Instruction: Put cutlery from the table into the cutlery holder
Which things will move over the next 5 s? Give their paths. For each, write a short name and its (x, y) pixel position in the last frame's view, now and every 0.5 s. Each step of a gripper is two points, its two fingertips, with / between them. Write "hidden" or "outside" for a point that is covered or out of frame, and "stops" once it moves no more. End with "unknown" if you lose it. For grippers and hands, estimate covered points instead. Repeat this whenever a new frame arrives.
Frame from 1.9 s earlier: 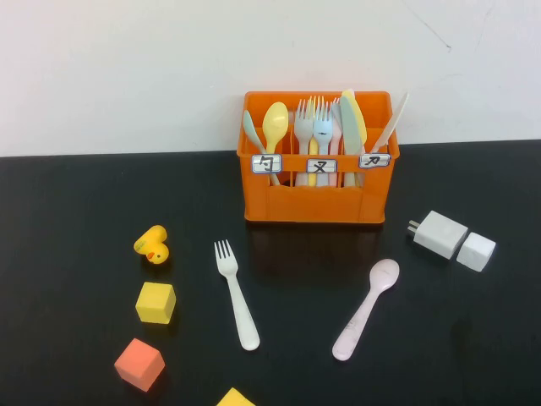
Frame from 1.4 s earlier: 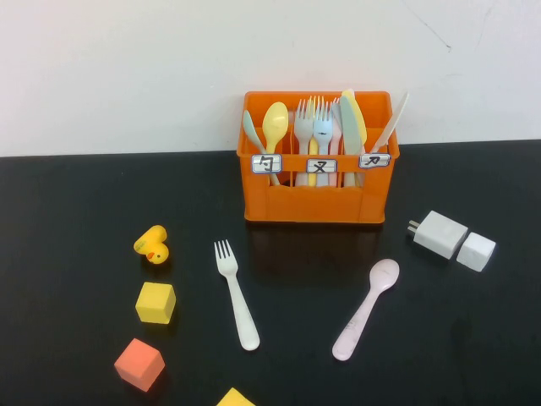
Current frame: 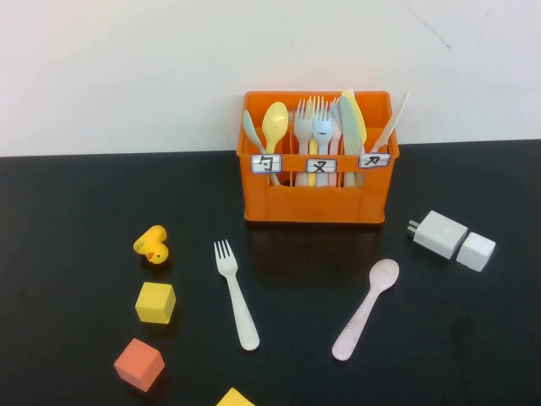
white plastic fork: (237, 296) (237, 296) (237, 296) (237, 296) (237, 296) (237, 296) (226, 299) (226, 245) (256, 178) (286, 111) (309, 85)
robot's left gripper: outside outside (32, 290)/(32, 290) (222, 287)/(222, 287) (218, 280)/(247, 273) (225, 288)/(253, 281) (233, 286)/(241, 285) (223, 221)/(232, 220) (249, 43)/(258, 40) (298, 15)/(306, 12) (322, 76)/(330, 76)

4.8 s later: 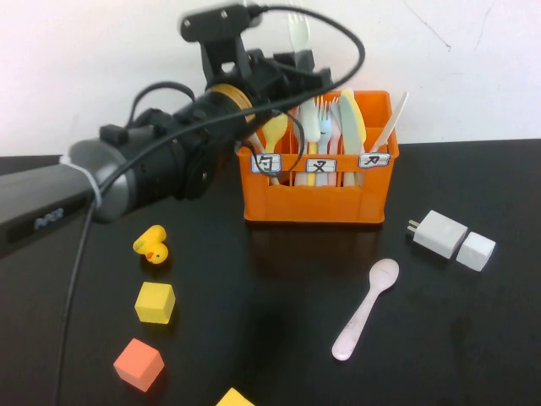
white plastic fork: (304, 71) (317, 106) (327, 139) (327, 154) stops
pink plastic spoon: (366, 309) (366, 309) (366, 309) (366, 309) (366, 309) (366, 309) (369, 313) (377, 311) stops
robot's left gripper: (310, 57)/(318, 56) (329, 93)/(336, 93) (324, 102)/(352, 109) outside (134, 224)/(134, 224) (63, 356)/(63, 356) (56, 357)/(57, 357) (55, 361)/(56, 361) outside stops
robot's right gripper: outside outside outside outside (430, 297)/(430, 297) (336, 329)/(336, 329) (332, 339)/(332, 339) (370, 316)/(370, 316) (376, 292)/(393, 277) (383, 322)/(404, 305) (372, 324)/(393, 308)

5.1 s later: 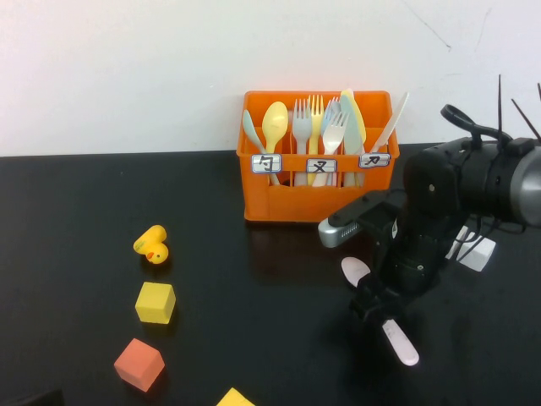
pink plastic spoon: (380, 310) (378, 302) (376, 288) (334, 296) (293, 312) (293, 312) (295, 312) (264, 231) (224, 132) (248, 58) (272, 66)
robot's right gripper: (371, 324)/(392, 307) (378, 320)/(385, 314) (373, 292)/(380, 285) (358, 236)/(359, 236) (307, 297)/(318, 281) (291, 332)/(304, 300) (291, 329)/(299, 309) (282, 314)/(286, 305) (222, 155)/(229, 145) (240, 49)/(251, 43) (269, 73)/(280, 71)

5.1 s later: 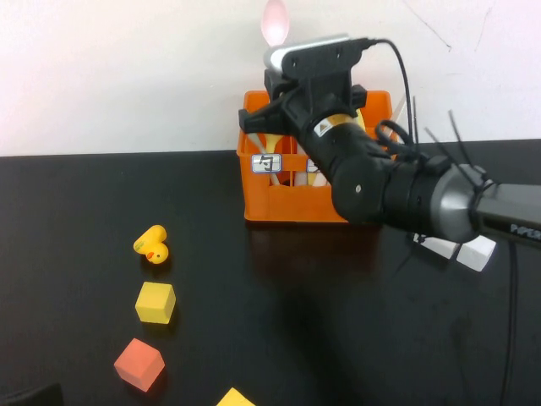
pink plastic spoon: (276, 71) (267, 104) (265, 139) (264, 153) stops
robot's left gripper: (56, 401)/(56, 401) (56, 401)/(56, 401) (56, 401)/(56, 401) outside outside outside outside outside outside outside outside
robot's right gripper: (269, 78)/(280, 76) (251, 101)/(277, 94) (229, 8)/(243, 1) (322, 82)/(322, 82) (523, 312)/(523, 312) outside outside stops

